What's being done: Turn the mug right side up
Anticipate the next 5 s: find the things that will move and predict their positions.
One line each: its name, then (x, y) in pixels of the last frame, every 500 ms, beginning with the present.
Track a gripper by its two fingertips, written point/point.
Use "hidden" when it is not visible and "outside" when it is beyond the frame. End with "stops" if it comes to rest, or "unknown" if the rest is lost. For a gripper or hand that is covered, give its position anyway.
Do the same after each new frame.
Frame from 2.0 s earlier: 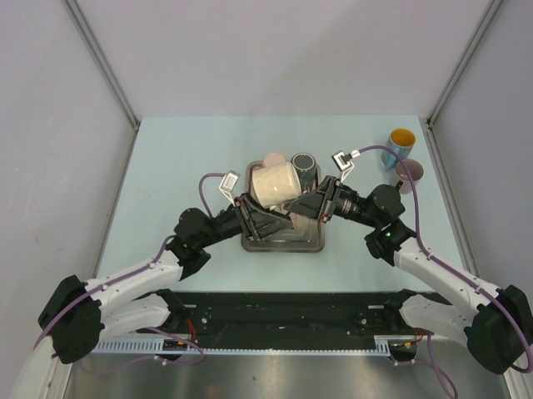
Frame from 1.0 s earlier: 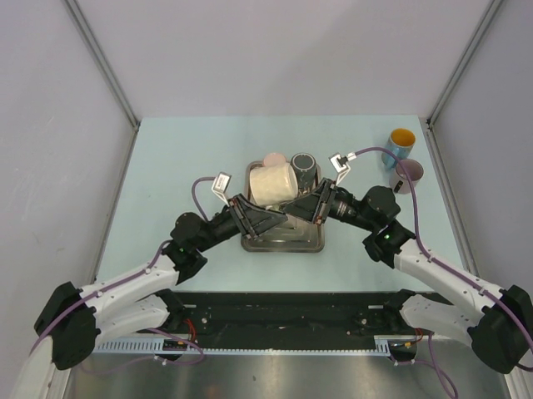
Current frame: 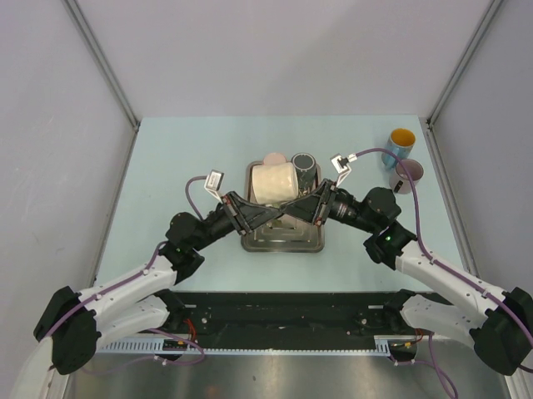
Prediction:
cream mug: (275, 185) (276, 184) (278, 185) (279, 185) (255, 173) (214, 149) (192, 157) (197, 154) stops
robot's left gripper: (279, 208)/(279, 209) (279, 208)/(280, 208) (276, 208)/(277, 209) (274, 205)/(275, 206) (256, 194)/(258, 195) (213, 167)/(217, 166) (193, 175)/(196, 175) (199, 165)/(202, 164) (197, 163)/(201, 162) (190, 168)/(202, 164) (174, 176)/(201, 164)
robot's right gripper: (279, 208)/(280, 207) (280, 208)/(280, 207) (277, 213)/(279, 211) (276, 225)/(279, 220) (293, 227)/(298, 219) (322, 222)/(333, 219) (320, 221)/(333, 217) (316, 216)/(328, 214) (317, 213)/(329, 211) (318, 213)/(330, 211) (303, 217)/(320, 212)

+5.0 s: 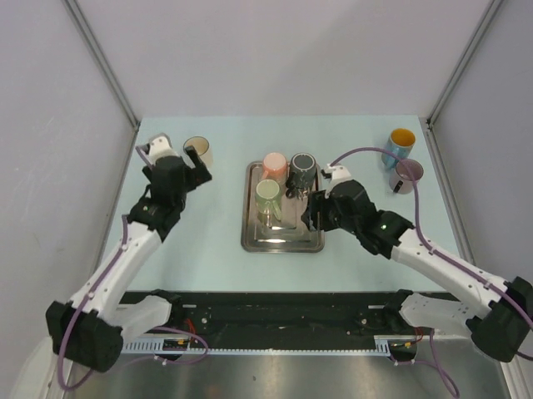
light green mug: (269, 199) (269, 199) (269, 199) (269, 199) (269, 199) (269, 198) (268, 198) (271, 198) (278, 191) (278, 187) (275, 181)
robot's left gripper: (174, 177)/(202, 165) (187, 218)/(209, 202) (197, 230)/(217, 216) (201, 233)/(222, 221) (201, 233)/(223, 222) (202, 234)/(223, 223) (202, 233)/(224, 223) (203, 233)/(224, 223) (238, 233)/(251, 229) (270, 223)/(277, 226) (281, 206)/(284, 210)
robot's right gripper: (303, 217)/(320, 212) (281, 210)/(306, 202) (274, 210)/(298, 201) (272, 209)/(290, 201) (273, 211)/(285, 204) (273, 208)/(280, 204) (275, 207)/(278, 205) (281, 207)/(284, 206) (294, 198)/(297, 198) (283, 199)/(284, 199) (281, 199)/(282, 199)

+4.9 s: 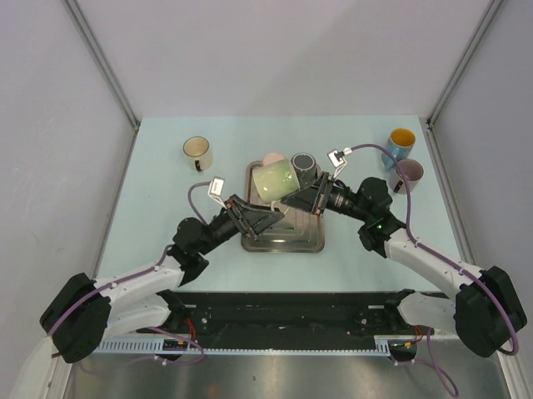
light green mug: (276, 182) (275, 180) (273, 180) (273, 180) (274, 182) (270, 183) (262, 184) (223, 166) (186, 164) (174, 165) (171, 165)
robot's left gripper: (279, 209)/(283, 213) (286, 207)/(288, 210) (290, 208)/(290, 210) (290, 209)/(290, 209) (291, 211)/(291, 212) (288, 212)/(289, 212) (280, 211)/(281, 212) (242, 194)/(244, 195) (188, 205)/(192, 204) (177, 196)/(181, 194) (179, 191)/(182, 189)
robot's right gripper: (282, 199)/(282, 199) (280, 199)/(280, 199) (278, 198)/(279, 198) (277, 198)/(278, 198) (279, 201)/(279, 201) (276, 205)/(279, 203) (279, 207)/(283, 203) (300, 207)/(307, 201) (311, 214)/(323, 210) stops

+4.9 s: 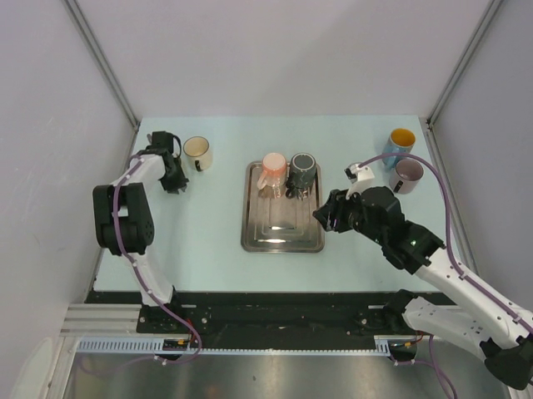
robot's left gripper: (179, 192)/(182, 191) (179, 190)/(182, 189) (171, 190)/(184, 184) (172, 179)/(194, 174) (232, 186)/(259, 192) (244, 180)/(265, 187) (255, 173)/(271, 181) (256, 178)/(270, 185) (260, 176)/(272, 182) (265, 175)/(271, 179) (267, 178)/(269, 179)
robot's right gripper: (314, 212)/(326, 209) (315, 212)/(327, 209) (315, 213)/(327, 210) (313, 215)/(325, 212) (315, 215)/(328, 213) (315, 217)/(328, 215) (314, 219)/(326, 217) stops

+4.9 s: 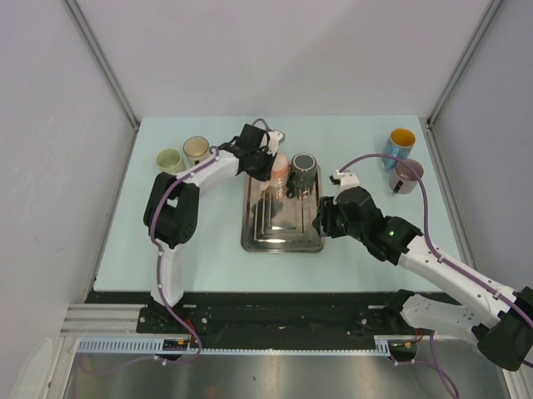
salmon pink mug: (276, 172) (268, 180) (263, 187) (261, 187) (264, 189) (271, 183) (281, 178) (291, 180) (295, 180) stops
robot's left gripper: (268, 178)/(270, 179) (260, 189)/(262, 190) (254, 198)/(257, 199) (255, 198)/(257, 198) (258, 198)/(260, 198) (269, 196)/(270, 195) (277, 191)/(277, 190) (282, 196)/(282, 196) (289, 199)/(289, 198) (289, 195)/(289, 195) (288, 194)/(288, 194)
robot's right gripper: (314, 223)/(326, 221) (313, 224)/(325, 222) (312, 225)/(324, 222) (311, 223)/(323, 221) (308, 222)/(320, 220) (307, 215)/(318, 215) (297, 213)/(302, 214) (290, 215)/(296, 216) (288, 205)/(293, 206) (288, 202)/(288, 202) (287, 201)/(287, 201)

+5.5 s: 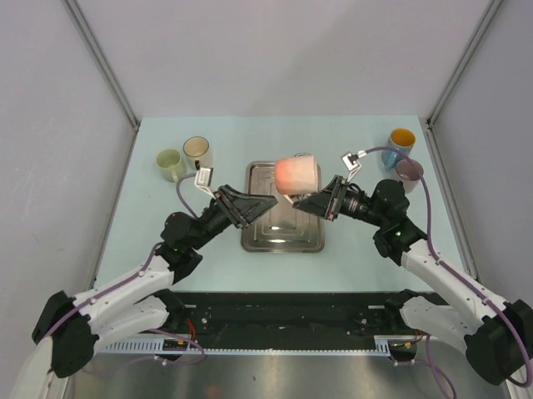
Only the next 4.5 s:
salmon pink mug: (297, 177) (368, 186) hidden hidden hidden hidden hidden (416, 202) stops
robot's left gripper: (274, 196)/(275, 198) (239, 210)/(249, 206) (230, 223)/(243, 216) (230, 226)/(242, 219) (230, 230)/(242, 223) (232, 232)/(245, 224) (233, 233)/(246, 224) (234, 234)/(249, 225) (223, 226)/(246, 219) (259, 178)/(284, 185)
robot's right gripper: (295, 202)/(295, 202) (360, 193)/(363, 194) (404, 224)/(407, 227) (407, 227)/(410, 229) (406, 220)/(409, 223) (400, 216)/(403, 219) (395, 216)/(403, 223) (375, 209)/(387, 216) (330, 204)/(360, 208) (328, 193)/(356, 201)

